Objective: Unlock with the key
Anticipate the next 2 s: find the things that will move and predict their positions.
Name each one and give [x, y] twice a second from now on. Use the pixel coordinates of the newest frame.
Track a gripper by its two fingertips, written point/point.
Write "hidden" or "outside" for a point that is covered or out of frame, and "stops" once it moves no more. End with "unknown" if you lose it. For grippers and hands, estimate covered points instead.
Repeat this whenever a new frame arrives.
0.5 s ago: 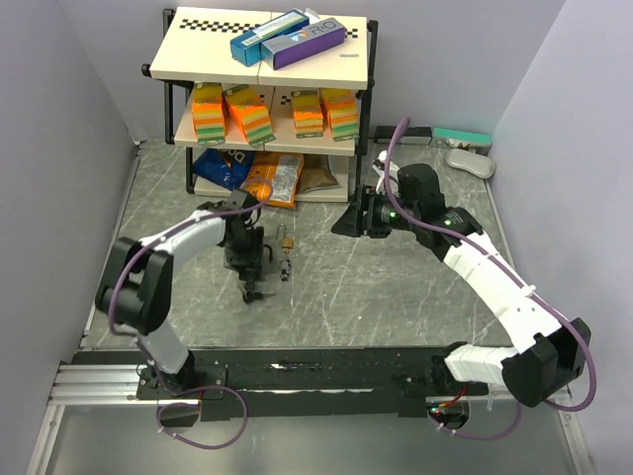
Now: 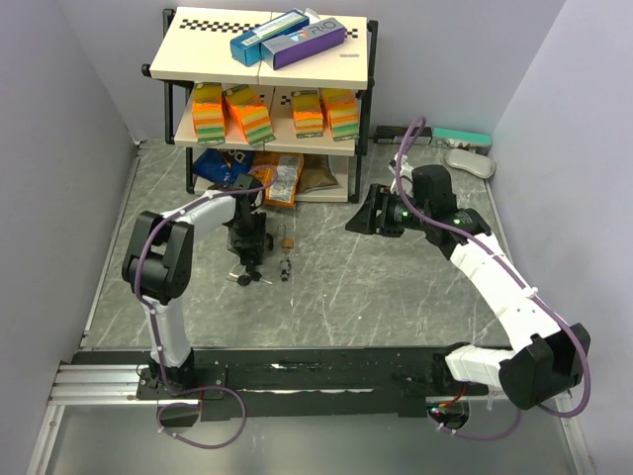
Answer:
robot's left gripper: [244, 256]/[261, 255] [244, 247]/[261, 246] [241, 243]/[263, 241] [235, 229]/[265, 226] [200, 195]/[232, 184]
robot's right gripper: [347, 226]/[363, 228] [350, 225]/[366, 227] [350, 224]/[366, 227] [355, 226]/[371, 229] [375, 225]/[394, 228]

